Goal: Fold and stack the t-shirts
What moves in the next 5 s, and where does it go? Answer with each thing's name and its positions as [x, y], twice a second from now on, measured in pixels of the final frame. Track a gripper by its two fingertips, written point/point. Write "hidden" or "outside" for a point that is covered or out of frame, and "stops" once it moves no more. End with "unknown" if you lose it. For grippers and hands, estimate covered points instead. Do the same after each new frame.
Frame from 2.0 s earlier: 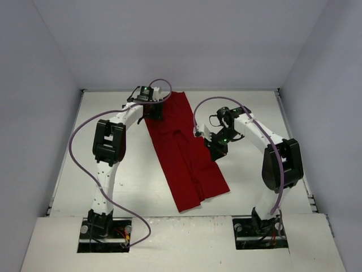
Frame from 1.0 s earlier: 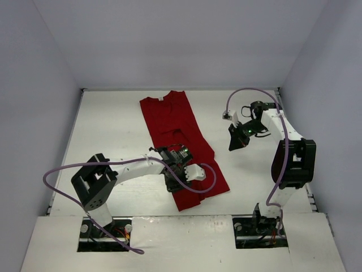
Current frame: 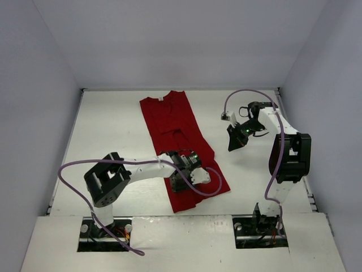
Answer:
dark red t-shirt: [181, 150] [176, 156] [175, 158] [175, 159] [175, 159] [175, 159] [175, 159] [175, 159] [174, 154] [172, 149] [171, 142]
robot's left gripper: [175, 184]/[176, 191] [160, 193]/[159, 199] [156, 187]/[155, 198] [158, 189]/[148, 209] [163, 199]/[150, 209] [164, 209]/[153, 214] [159, 210]/[150, 213] [157, 215]/[149, 217] [156, 217]/[155, 218] [159, 210]/[158, 211] [157, 167]/[156, 169]
robot's right gripper: [228, 151]/[229, 150] [229, 156]/[229, 155] [218, 177]/[217, 175] [221, 197]/[216, 194] [224, 200]/[218, 197] [218, 201]/[213, 198] [217, 202]/[213, 199] [213, 202]/[211, 200] [210, 202]/[209, 201] [206, 196]/[205, 195] [195, 155]/[194, 154]

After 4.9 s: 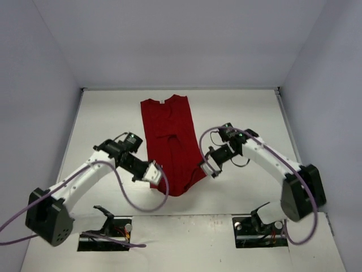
dark red t-shirt: [171, 146] [171, 137] [171, 134] [171, 133] [171, 129] stops
robot's left gripper: [156, 182]/[156, 184] [156, 133]/[156, 134] [153, 134]/[153, 134] [147, 131]/[147, 132] [146, 122]/[150, 130] [134, 106]/[143, 120] [142, 151]/[149, 167] [147, 158]/[151, 175] [147, 155]/[150, 168] [148, 156]/[150, 165] [149, 160]/[149, 163]
robot's right gripper: [197, 166]/[197, 166] [186, 130]/[186, 129] [188, 128]/[187, 127] [194, 127]/[194, 126] [193, 127]/[191, 118] [200, 118]/[200, 105] [204, 156]/[202, 145] [200, 154]/[196, 143] [200, 154]/[196, 146] [202, 158]/[198, 151] [201, 156]/[200, 155]

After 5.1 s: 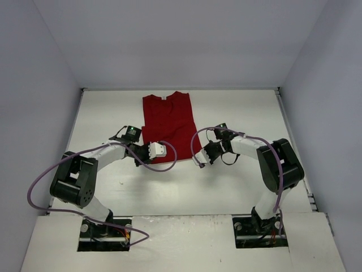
dark red t-shirt: [171, 128] [169, 143] [171, 148] [172, 142] [167, 138] [163, 137] [160, 137] [160, 137] [160, 135] [132, 128] [120, 121]
robot's left gripper: [149, 161]/[149, 163] [148, 169]/[148, 170] [146, 169]/[147, 171] [147, 121]/[148, 122] [138, 124]/[139, 124] [123, 110]/[137, 111] [142, 120]/[160, 126] [149, 132]/[167, 133] [148, 137]/[166, 135] [117, 126]/[134, 127] [107, 114]/[123, 120]
robot's right gripper: [201, 156]/[200, 155] [202, 161]/[202, 160] [201, 159]/[201, 158] [192, 112]/[192, 111] [186, 123]/[186, 122] [185, 117]/[187, 103] [206, 116]/[215, 103] [218, 133]/[229, 122] [218, 135]/[229, 123] stops

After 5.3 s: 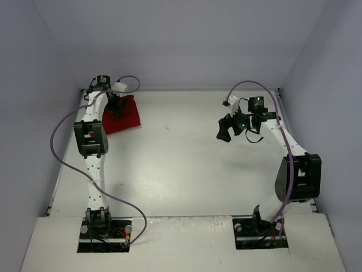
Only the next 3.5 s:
dark red t-shirt: [114, 116] [114, 116] [114, 116] [114, 115] [112, 112] [109, 110] stops
robot's left gripper: [105, 107]/[119, 116] [107, 106]/[122, 113] [99, 102]/[117, 99] [99, 125]/[114, 115] [94, 121]/[110, 114] [89, 121]/[105, 114] [88, 107]/[105, 103] [89, 117]/[112, 117]
robot's right gripper: [217, 136]/[228, 125] [216, 136]/[226, 125] [215, 139]/[225, 126] [215, 141]/[225, 128] [215, 141]/[226, 128] [216, 141]/[226, 128] [217, 133]/[229, 120] [252, 132]/[272, 129]

